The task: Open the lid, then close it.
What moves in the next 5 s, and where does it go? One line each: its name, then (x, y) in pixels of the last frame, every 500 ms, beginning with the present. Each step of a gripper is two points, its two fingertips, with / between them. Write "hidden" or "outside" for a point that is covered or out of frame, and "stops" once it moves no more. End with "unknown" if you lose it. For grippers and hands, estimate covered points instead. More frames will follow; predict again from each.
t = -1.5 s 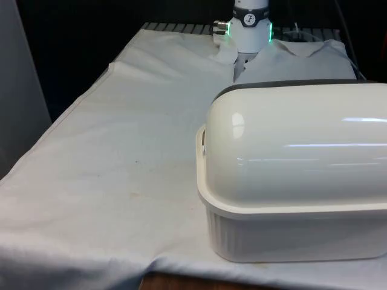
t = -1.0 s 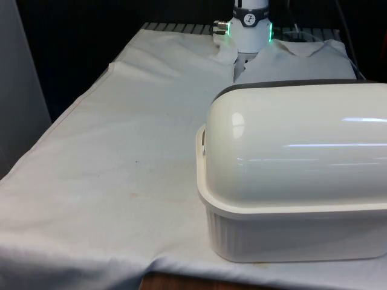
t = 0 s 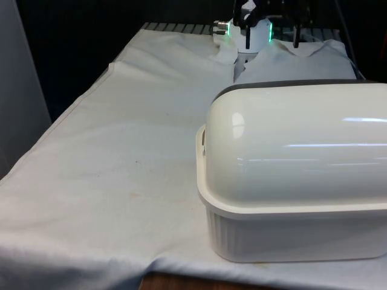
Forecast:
black two-finger gripper: (247, 48)/(296, 47) (257, 63)/(298, 61) (267, 77)/(301, 76) (280, 88)/(299, 88) (291, 96)/(296, 96) (293, 105)/(298, 105) (292, 107)/(297, 107) (289, 108)/(294, 108) (289, 108)/(293, 108) (290, 108)/(294, 108) (290, 99)/(295, 99)

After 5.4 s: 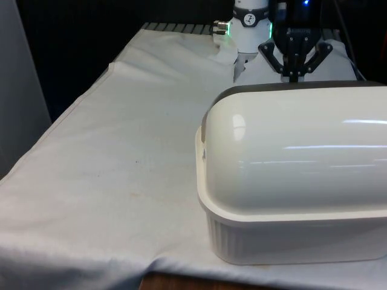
gray lid with copper handle: (300, 106) (303, 107) (307, 113) (309, 118) stops
black two-finger gripper: (291, 92)/(296, 92) (293, 83)/(299, 83) (301, 78)/(306, 78) (309, 74)/(316, 74) (314, 54)/(322, 54) (321, 33)/(329, 33) (318, 18)/(343, 19) (304, 18)/(357, 21) (297, 27)/(358, 31) (290, 36)/(358, 40) (295, 47)/(350, 50)

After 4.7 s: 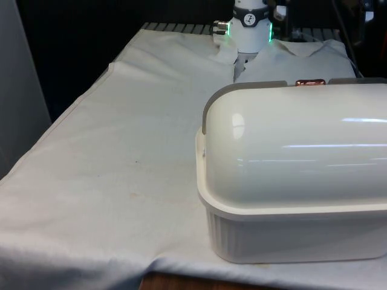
gray lid with copper handle: (310, 119) (310, 119) (310, 119) (310, 119) (310, 119) (309, 118) (306, 111) (302, 106) (298, 105) stops
black two-finger gripper: (287, 40)/(359, 44) (301, 51)/(343, 53) (315, 62)/(328, 63) (314, 74)/(322, 74) (311, 83)/(318, 83) (309, 83)/(316, 83) (305, 83)/(311, 83) (300, 85)/(306, 85) (296, 91)/(302, 91) (294, 93)/(299, 93) (291, 84)/(297, 84)

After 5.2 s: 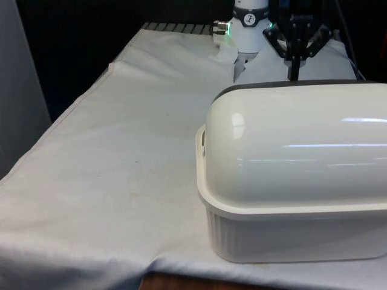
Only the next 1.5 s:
black two-finger gripper: (290, 80)/(296, 80) (287, 66)/(293, 66) (287, 67)/(293, 67) (272, 64)/(308, 63)

